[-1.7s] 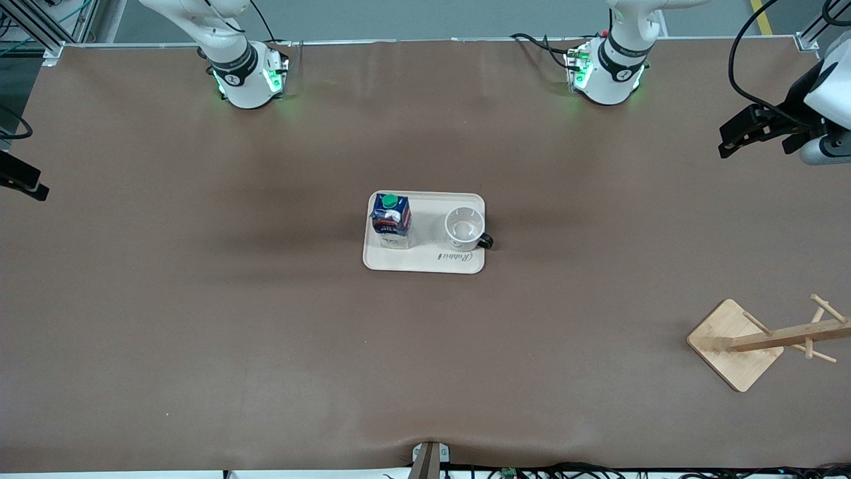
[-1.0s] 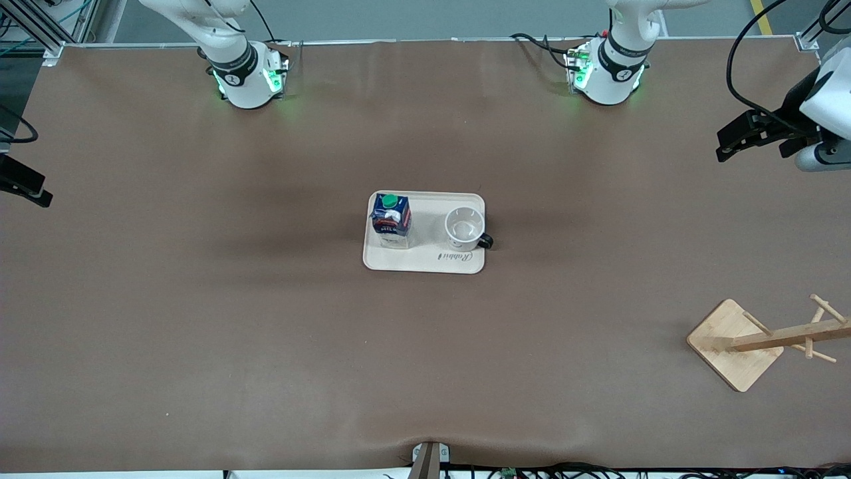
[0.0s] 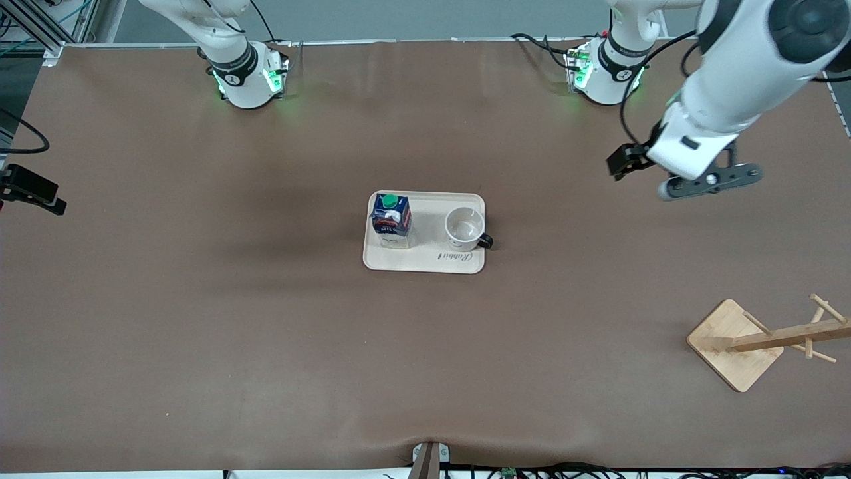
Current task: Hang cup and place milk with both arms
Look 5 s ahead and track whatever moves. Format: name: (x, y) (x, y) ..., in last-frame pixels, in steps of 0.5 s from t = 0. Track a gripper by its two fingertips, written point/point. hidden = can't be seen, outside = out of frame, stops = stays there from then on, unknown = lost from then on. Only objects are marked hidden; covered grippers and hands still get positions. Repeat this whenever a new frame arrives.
blue and white milk carton: (391, 220) (391, 220) (391, 220) (391, 220) (391, 220) (391, 220) (391, 220) (391, 220) (392, 220) (387, 223) (316, 228)
white smiley mug with black handle: (465, 228) (465, 228) (465, 228) (465, 228) (465, 228) (465, 228) (475, 237) (522, 248) (602, 258) (691, 266) (728, 268)
robot's left gripper: (618, 175)/(668, 166) (546, 190)/(588, 176) (492, 197)/(526, 178) (474, 213)/(499, 193) (470, 215)/(487, 198) (472, 215)/(477, 210) (483, 223)/(485, 221) (533, 229)/(535, 228) (627, 243)/(630, 242) (719, 258)/(723, 257) (784, 268)/(789, 268)
robot's right gripper: (2, 208)/(61, 209) (15, 204)/(72, 204) (22, 207)/(77, 207) (36, 229)/(88, 230) (57, 244)/(106, 245) (90, 243)/(134, 243) (169, 233)/(209, 229) (313, 211)/(354, 216) (355, 208)/(393, 216) (371, 205)/(408, 211) (373, 216)/(401, 224)

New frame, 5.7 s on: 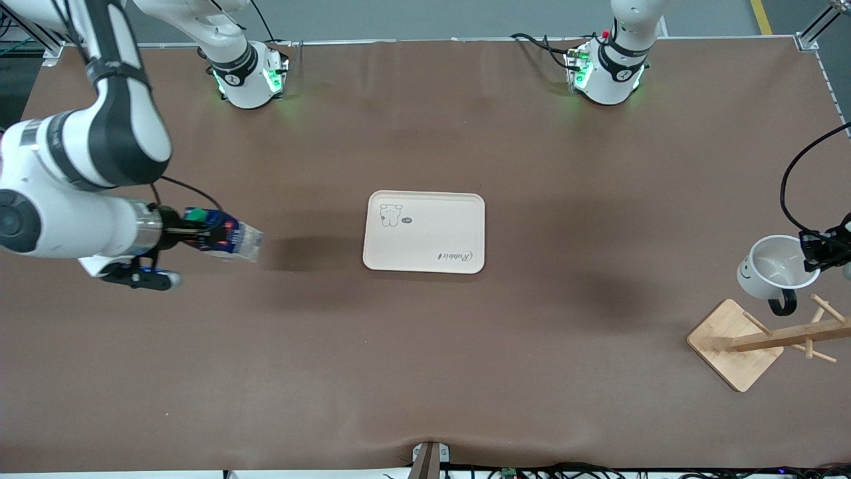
blue and white milk carton: (223, 236) (178, 242) (194, 234) stops
white smiley mug with black handle: (777, 270) (793, 266) (804, 263) (807, 269) (805, 286) (798, 305) (793, 315) (795, 313) stops
robot's left gripper: (808, 267)/(812, 268) (826, 263)/(830, 264) (836, 260)/(840, 261) (844, 266)/(848, 267) (844, 281)/(848, 282) (824, 285)/outside (796, 274)/(848, 270) (786, 253)/(840, 246) (779, 235)/(836, 230) (737, 182)/(798, 174) (721, 147)/(780, 141)
robot's right gripper: (196, 227)/(225, 232) (143, 236)/(168, 236) (161, 230)/(185, 229) (135, 238)/(172, 235) (23, 255)/(76, 251) (90, 192)/(140, 191) (68, 184)/(123, 180) (63, 181)/(118, 177) (61, 181)/(116, 177) (46, 180)/(102, 178) (46, 184)/(101, 182)

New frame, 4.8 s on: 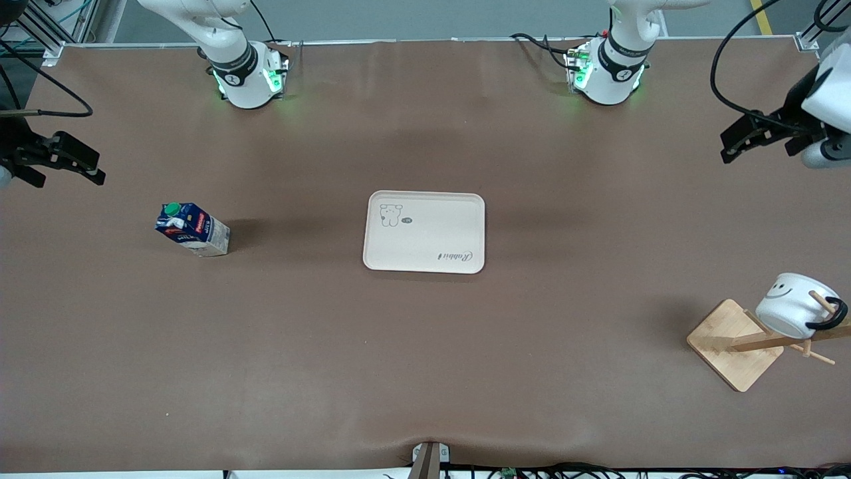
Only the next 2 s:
robot's left gripper: (725, 158)/(784, 151) (721, 142)/(781, 136) (721, 150)/(780, 146) (709, 163)/(767, 161) (716, 163)/(774, 160)
robot's right gripper: (45, 182)/(101, 180) (47, 195)/(102, 193) (50, 204)/(104, 201) (47, 197)/(102, 195) (51, 181)/(104, 179)

